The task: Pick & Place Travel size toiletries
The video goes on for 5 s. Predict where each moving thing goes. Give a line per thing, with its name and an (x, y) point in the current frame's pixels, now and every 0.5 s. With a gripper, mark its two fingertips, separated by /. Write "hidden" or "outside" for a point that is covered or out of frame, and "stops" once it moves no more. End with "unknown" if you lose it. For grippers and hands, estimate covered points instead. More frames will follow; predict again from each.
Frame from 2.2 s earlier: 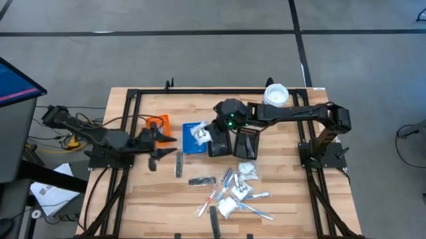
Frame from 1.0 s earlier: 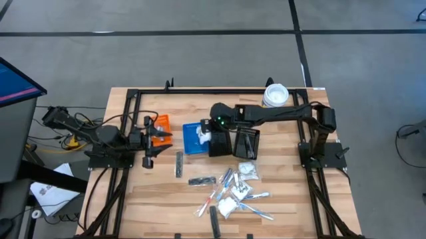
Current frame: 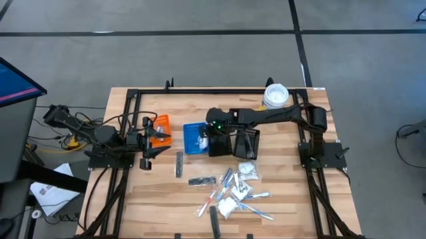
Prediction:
robot's left gripper: (171, 136)/(171, 146) (172, 141)/(171, 151) (173, 155)/(170, 164) (191, 175)/(188, 181) (201, 200)/(198, 204) (192, 206)/(189, 210) (192, 201)/(189, 205) stops
robot's right gripper: (205, 133)/(208, 133) (198, 130)/(201, 127) (213, 182)/(213, 176) (232, 204)/(234, 199) (248, 205)/(250, 202) (238, 207)/(241, 204) (239, 209)/(245, 204) (236, 208)/(239, 205) (236, 208)/(240, 205) (232, 203)/(235, 201) (234, 201)/(234, 201)

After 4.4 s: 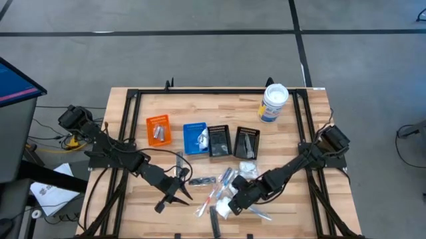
white cotton packet: (225, 207) (225, 207) (224, 208) (223, 209) (221, 211) (219, 206) (211, 176) (204, 147) (201, 135) stops
robot's left gripper: (192, 201)/(189, 205) (192, 201)/(189, 205) (192, 201)/(189, 205) (192, 201)/(189, 205) (192, 201)/(189, 205) (192, 201)/(189, 205) (192, 201)/(189, 205) (192, 199)/(190, 203) (181, 195)/(179, 200) (174, 194)/(172, 199) (174, 194)/(172, 199)
robot's right gripper: (232, 204)/(235, 201) (234, 201)/(234, 201) (234, 202)/(234, 202) (233, 202)/(235, 200) (230, 204)/(234, 200) (229, 205)/(231, 204) (227, 190)/(227, 190) (218, 130)/(218, 130) (197, 132)/(197, 132) (199, 131)/(199, 131) (199, 138)/(199, 138)

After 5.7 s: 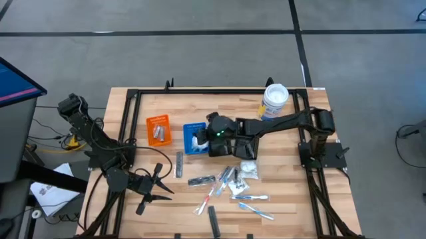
wrapped red toothbrush: (206, 199) (206, 199) (206, 199) (206, 199) (206, 199) (206, 199) (206, 199) (207, 198) (211, 195) (214, 192) (213, 192)
robot's left gripper: (174, 194)/(172, 199) (174, 194)/(172, 199) (177, 190)/(175, 195) (182, 181)/(180, 186) (182, 181)/(180, 186) (182, 179)/(181, 184) (179, 186)/(177, 190) stops
robot's right gripper: (193, 133)/(196, 132) (200, 140)/(202, 136) (217, 175)/(217, 170) (232, 178)/(233, 173) (230, 199)/(228, 192) (220, 193)/(218, 186) (208, 195)/(207, 189) (200, 201)/(200, 199) (217, 198)/(217, 197) (212, 190)/(212, 190) (212, 185)/(212, 185)

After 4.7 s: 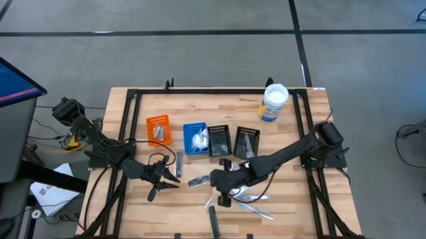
wrapped dark blue toothbrush: (250, 197) (250, 197) (250, 197) (250, 197) (250, 197) (250, 197) (250, 197) hidden hidden (231, 170) (221, 129)
robot's right gripper: (211, 186)/(211, 186) (214, 184)/(214, 184) (240, 189)/(240, 189) (254, 200)/(254, 198) (254, 203)/(255, 193) (259, 198)/(261, 189) (256, 199)/(257, 192) (256, 199)/(257, 191) (256, 196)/(256, 195) (229, 171)/(229, 171) (218, 131)/(219, 131)

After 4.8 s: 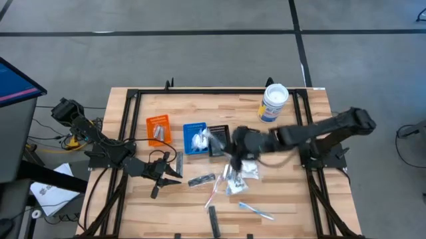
wrapped dark blue toothbrush: (218, 143) (222, 120) (216, 134) (217, 135) (216, 137) stops
robot's right gripper: (221, 149)/(221, 149) (220, 127)/(220, 127) (216, 140)/(216, 140) (217, 140)/(218, 140) (219, 142)/(220, 142) (215, 142)/(217, 140) (215, 167)/(215, 163) (259, 214)/(260, 210) (265, 214)/(266, 209) (263, 215)/(265, 210) (259, 222)/(260, 215)

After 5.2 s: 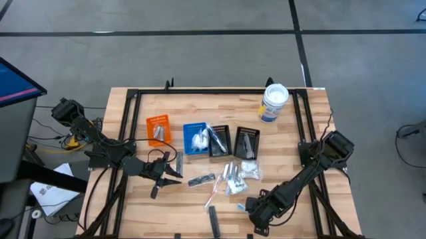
wrapped light blue toothbrush: (254, 213) (255, 212) (251, 206) (237, 187) (221, 178) (206, 170) (200, 166) stops
robot's left gripper: (183, 178)/(182, 183) (183, 178)/(182, 183) (183, 178)/(182, 183) (184, 176)/(183, 180) (184, 174)/(183, 178) (185, 180)/(183, 181) (195, 173)/(194, 174) (195, 174)/(193, 176) (201, 169)/(199, 171) stops
robot's right gripper: (256, 225)/(258, 213) (259, 219)/(262, 209) (258, 205)/(259, 204) (242, 186)/(242, 186) (223, 174)/(223, 174) (206, 161)/(206, 161) (204, 168)/(204, 168) (204, 167)/(204, 167) (203, 161)/(202, 161) (203, 161)/(203, 161) (202, 157)/(202, 157)

